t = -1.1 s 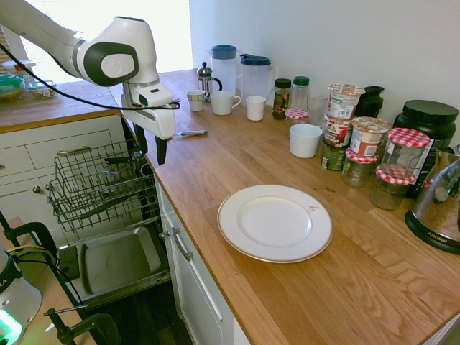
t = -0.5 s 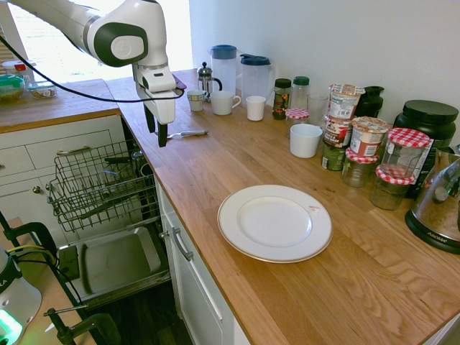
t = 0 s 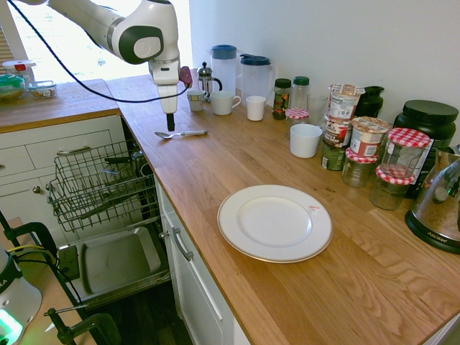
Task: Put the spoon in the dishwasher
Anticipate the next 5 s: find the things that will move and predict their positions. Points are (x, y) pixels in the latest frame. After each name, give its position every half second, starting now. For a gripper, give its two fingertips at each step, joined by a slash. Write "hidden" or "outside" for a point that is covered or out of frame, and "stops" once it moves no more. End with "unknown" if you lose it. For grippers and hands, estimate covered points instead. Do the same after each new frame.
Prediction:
metal spoon: (183, 134) (183, 134) (183, 134) (183, 134) (183, 134) (183, 134) (181, 128) (178, 118) (170, 110) (139, 120) (107, 130)
gripper: (172, 131)/(170, 117) (178, 124)/(180, 114) (183, 129)/(185, 120) (185, 137)/(187, 129) (183, 138)/(185, 130) (184, 138)/(187, 130) (185, 137)/(186, 131) (187, 135)/(188, 133) (176, 105)/(176, 105) (138, 100)/(138, 100) (108, 125)/(108, 124)

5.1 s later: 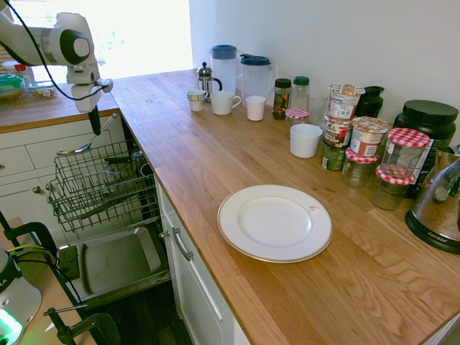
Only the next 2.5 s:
metal spoon: (98, 132) (99, 160) (100, 186) (102, 195) (103, 205) (103, 205)
gripper: (95, 135)/(95, 134) (94, 169)/(94, 169) (101, 183)/(101, 183) (104, 194)/(105, 193) (105, 194)/(105, 194) (99, 187)/(101, 184)

